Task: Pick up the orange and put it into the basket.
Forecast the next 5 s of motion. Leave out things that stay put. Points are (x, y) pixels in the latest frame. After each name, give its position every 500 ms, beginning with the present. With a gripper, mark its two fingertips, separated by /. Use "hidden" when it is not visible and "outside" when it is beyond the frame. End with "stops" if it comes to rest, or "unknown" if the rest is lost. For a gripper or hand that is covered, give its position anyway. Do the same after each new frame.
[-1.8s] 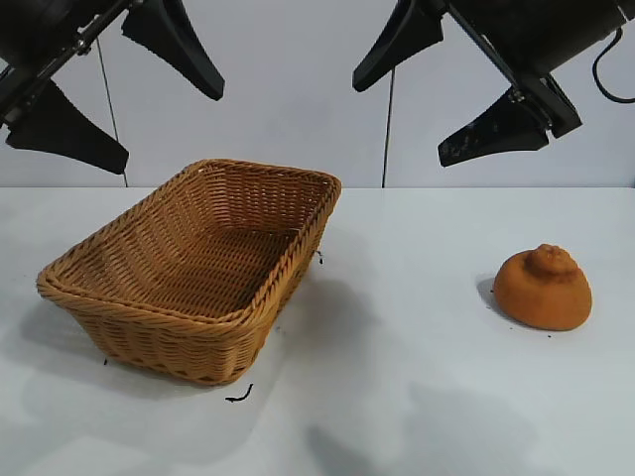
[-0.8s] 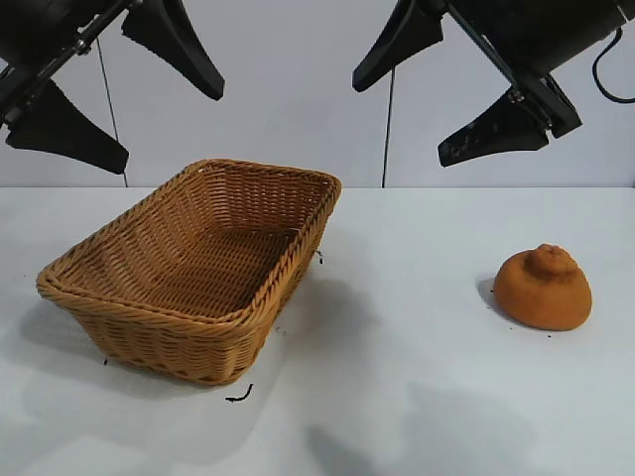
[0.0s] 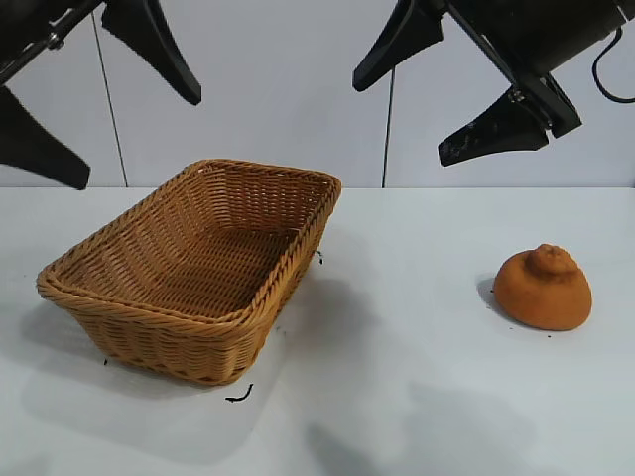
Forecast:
brown wicker basket: (192, 270) (192, 270) (192, 270) (192, 270) (192, 270) (192, 270) (193, 269) (169, 243) (197, 235) (224, 226) (243, 251)
left gripper: (85, 182)/(197, 100) (41, 225)/(148, 130) (33, 283)/(134, 182) (67, 338)/(154, 241) (101, 393)/(175, 300) (126, 394)/(169, 324) (138, 369)/(154, 332) (108, 314)/(120, 290) (104, 278)/(118, 262) (101, 241)/(117, 235) (110, 258)/(127, 256)

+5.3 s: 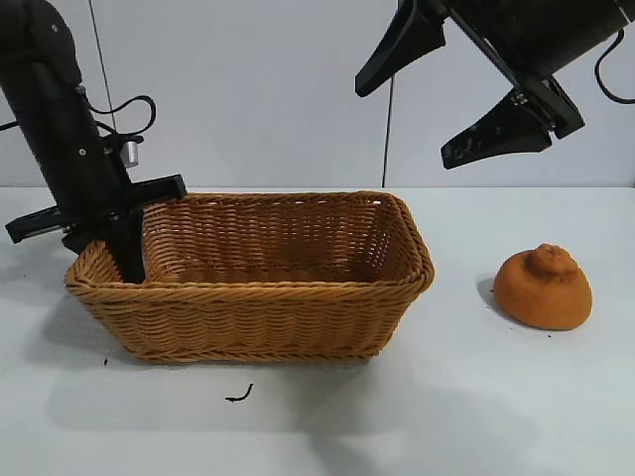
left gripper: (119, 285)/(137, 283) (100, 258)/(136, 254) (61, 209)/(130, 200) (21, 160)/(123, 146) (0, 160)/(79, 148) outside outside outside outside outside outside
right gripper: (359, 92)/(444, 161) (359, 93)/(444, 161) (359, 93)/(444, 161) (359, 93)/(444, 161) (360, 93)/(445, 160) (360, 94)/(446, 160) (361, 94)/(446, 160) (361, 94)/(446, 161) (361, 95)/(446, 161) (404, 101)/(497, 139) (527, 136)/(630, 146)

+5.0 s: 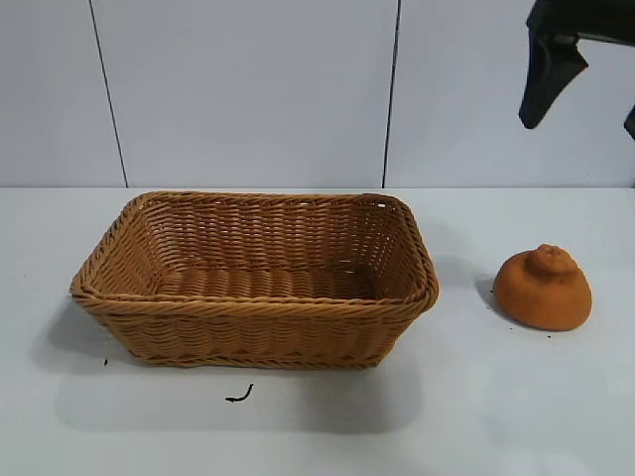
orange with knobbly top: (543, 289) (543, 289) (543, 288) (540, 240) (535, 162) (487, 107) (398, 156) (324, 214) (270, 264) (275, 280) (275, 280)
right gripper: (528, 127)/(631, 137) (521, 238)/(619, 251) (507, 294)/(597, 304) (522, 253)/(584, 247) (523, 174)/(576, 159) (480, 122)/(525, 98) (391, 172)/(431, 147) (319, 231)/(354, 207) (253, 265)/(299, 245) (222, 214)/(316, 203) (284, 143)/(372, 130)

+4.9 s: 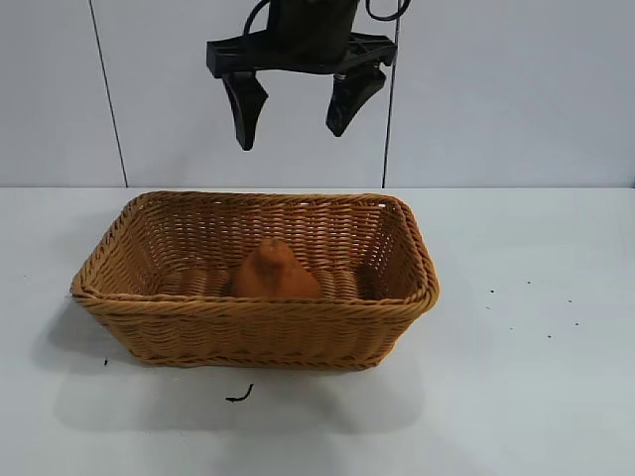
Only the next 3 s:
right gripper: (246, 149)/(336, 135) (403, 124)/(486, 116) (482, 124)/(569, 122) (554, 160)/(621, 159) outside outside outside

